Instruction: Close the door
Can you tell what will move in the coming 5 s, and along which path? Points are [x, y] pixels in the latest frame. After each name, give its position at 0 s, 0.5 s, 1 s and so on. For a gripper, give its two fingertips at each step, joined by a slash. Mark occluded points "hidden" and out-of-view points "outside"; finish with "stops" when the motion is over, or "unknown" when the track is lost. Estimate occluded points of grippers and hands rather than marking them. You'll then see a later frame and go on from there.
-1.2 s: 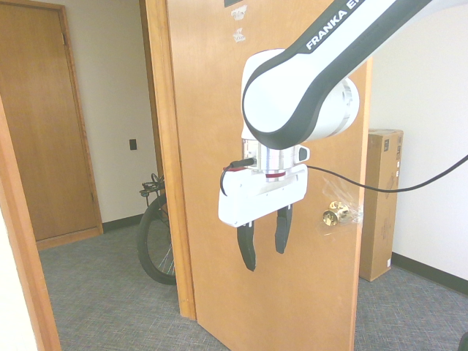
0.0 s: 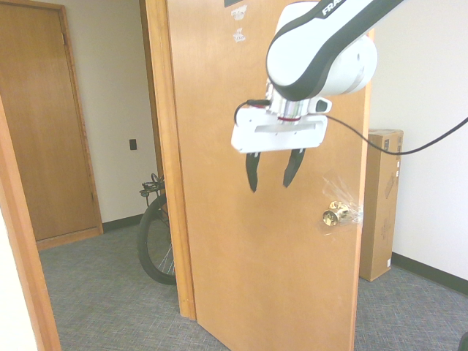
wooden door with brass knob: [270, 168] [270, 168] [270, 168] [270, 168] [270, 168] [270, 168] [270, 168] [268, 168] [268, 168] [268, 168] [249, 169]
robot gripper: [254, 192]/[286, 187] [295, 166]/[327, 166] [335, 157]/[368, 159] [370, 154]/[405, 157] [401, 152]/[437, 155] [398, 151]/[432, 155] [368, 147]/[397, 150] [366, 147]/[394, 149] [366, 147]/[394, 149] [366, 147]/[394, 149] [337, 146]/[366, 147]

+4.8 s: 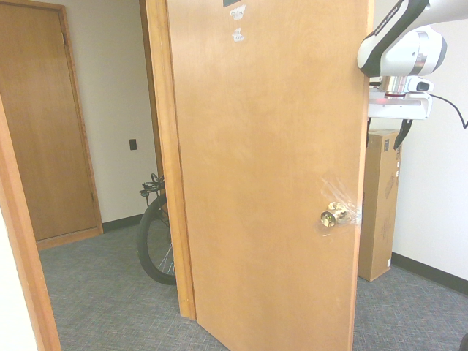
wooden door with brass knob: [268, 168] [220, 171] [182, 173] [168, 173] [165, 173] [165, 173] [165, 173] [163, 173] [138, 174] [109, 175] [105, 175]
robot gripper: [366, 147]/[394, 149] [292, 144]/[325, 144] [240, 148]/[275, 146] [242, 170]/[270, 164] [223, 178]/[249, 170] [203, 192]/[228, 186] [188, 175]/[204, 175] [172, 157]/[180, 162] [113, 158]/[117, 159] [51, 169]/[55, 169] [49, 164]/[52, 164]

